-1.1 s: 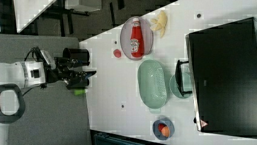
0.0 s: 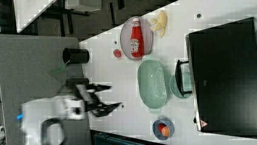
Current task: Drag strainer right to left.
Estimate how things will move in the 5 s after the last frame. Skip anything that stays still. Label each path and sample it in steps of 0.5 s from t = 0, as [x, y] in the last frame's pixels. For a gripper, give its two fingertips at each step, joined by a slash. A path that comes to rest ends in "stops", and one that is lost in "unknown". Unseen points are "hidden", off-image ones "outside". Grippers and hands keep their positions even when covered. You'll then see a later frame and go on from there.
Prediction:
green oval strainer: [152, 84] [152, 84] [152, 84] [152, 85] [146, 86] [140, 87] [133, 88] [125, 88] [118, 88] [114, 88] [110, 88]
robot gripper: [112, 87]/[122, 103] [124, 84]/[132, 99] [137, 80]/[143, 96] [148, 78]/[152, 93] [143, 79]/[145, 94] [137, 81]/[139, 96] [130, 82]/[132, 96] [123, 82]/[125, 96] [116, 82]/[118, 95] [113, 82]/[114, 95] [111, 82]/[112, 95]

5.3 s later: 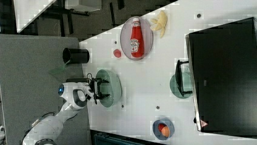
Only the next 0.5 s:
robot gripper: [109, 82]/[110, 95] [105, 86]/[106, 98]

